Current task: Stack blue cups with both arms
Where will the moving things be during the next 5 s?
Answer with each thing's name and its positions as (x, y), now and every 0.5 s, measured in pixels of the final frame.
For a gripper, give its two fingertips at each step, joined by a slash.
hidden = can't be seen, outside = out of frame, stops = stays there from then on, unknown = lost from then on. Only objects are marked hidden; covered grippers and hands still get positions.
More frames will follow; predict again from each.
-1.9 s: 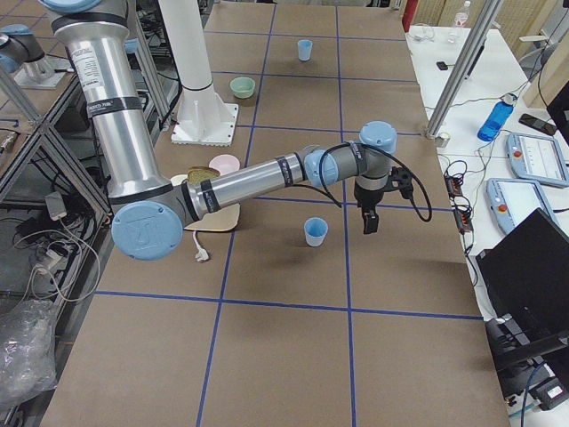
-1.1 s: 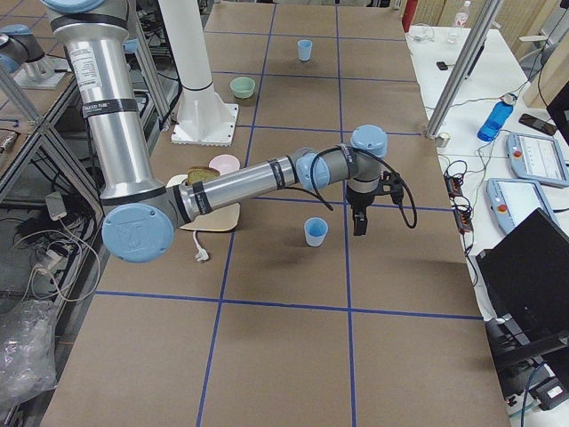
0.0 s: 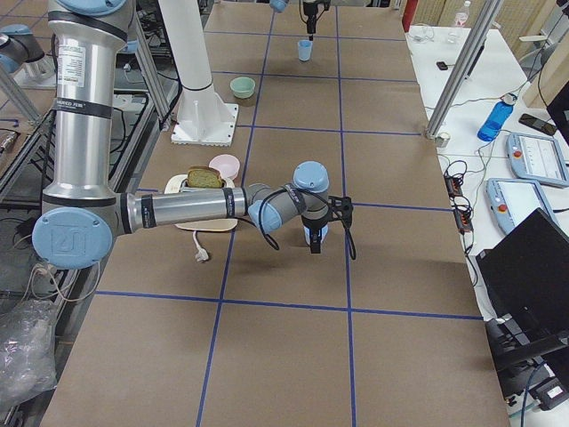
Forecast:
light blue cup: (316, 231) (316, 231) (316, 231) (316, 231) (316, 231) (316, 231) (316, 231) (316, 231) (316, 231) (316, 229) (322, 215)
light blue cup: (305, 50) (305, 50) (305, 50) (306, 52) (308, 51) (311, 48) (312, 52) (313, 59) (314, 59) (314, 62) (315, 73)
robot's left gripper: (314, 33)/(311, 40) (308, 37)/(305, 44) (307, 39)/(304, 45) (306, 45)/(305, 46) (308, 46)/(308, 47) (312, 42)/(312, 42) (312, 50)/(312, 51) (312, 54)/(312, 54) (313, 55)/(313, 55) (313, 55)/(313, 56) (313, 71)/(314, 71)
robot's right gripper: (317, 225)/(317, 250) (317, 224)/(317, 250) (318, 224)/(318, 249) (320, 222)/(320, 247) (328, 225)/(328, 250) (330, 224)/(328, 249) (326, 222)/(324, 246) (321, 225)/(319, 249) (317, 226)/(315, 249) (316, 238)/(316, 241) (321, 222)/(321, 223)

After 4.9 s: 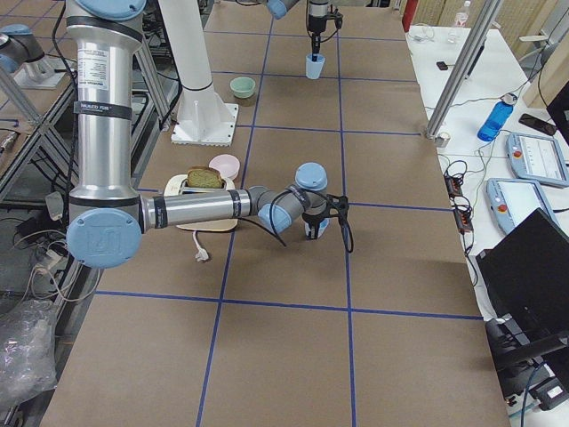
light blue cup: (317, 224) (337, 190) (351, 165) (353, 163) (354, 160) (354, 152) (347, 127) (339, 109) (328, 107) (318, 104) (314, 101)
light blue cup: (315, 66) (315, 94) (314, 113) (313, 115) stops
robot's left gripper: (314, 64)/(314, 64) (313, 91)/(313, 92) (313, 109)/(313, 109) (311, 113)/(311, 113) (312, 113)/(312, 114) (315, 89)/(315, 99) (332, 39)/(330, 47) (340, 11)/(336, 18) (339, 3)/(335, 10) stops
robot's right gripper: (317, 230)/(317, 230) (341, 190)/(340, 191) (350, 170)/(350, 170) (352, 167)/(351, 168) (353, 167)/(353, 168) (355, 160)/(355, 161) (351, 127)/(351, 128) (329, 108)/(329, 109) (319, 102)/(319, 102) (314, 106)/(314, 107) (311, 105)/(311, 106)

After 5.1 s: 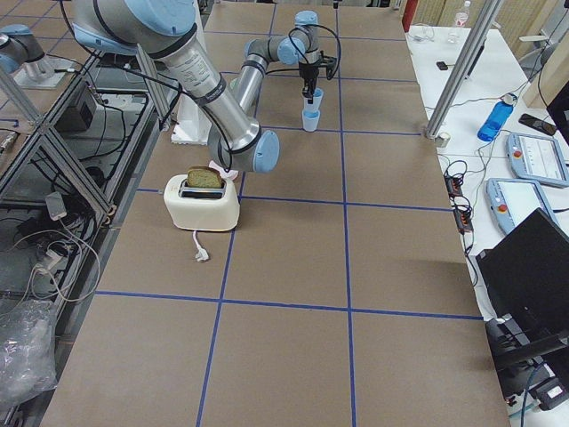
light blue cup: (313, 100) (313, 101) (313, 104) (312, 109) (311, 113) (311, 116) (311, 116) hidden hidden hidden (311, 116)
robot's left gripper: (339, 1)/(335, 8) (339, 1)/(335, 8) (339, 1)/(335, 8) (339, 1)/(334, 8) (339, 1)/(334, 8) (339, 2)/(334, 9) (339, 0)/(335, 7) outside/(336, 0) outside outside outside
robot's right gripper: (311, 104)/(311, 105) (311, 104)/(311, 105) (311, 107)/(311, 107) (312, 108)/(311, 108) (313, 108)/(312, 108) (320, 101)/(318, 110) (344, 104)/(343, 121) (361, 147)/(365, 167) (367, 187)/(372, 211) (364, 208)/(369, 235) (366, 208)/(372, 235)

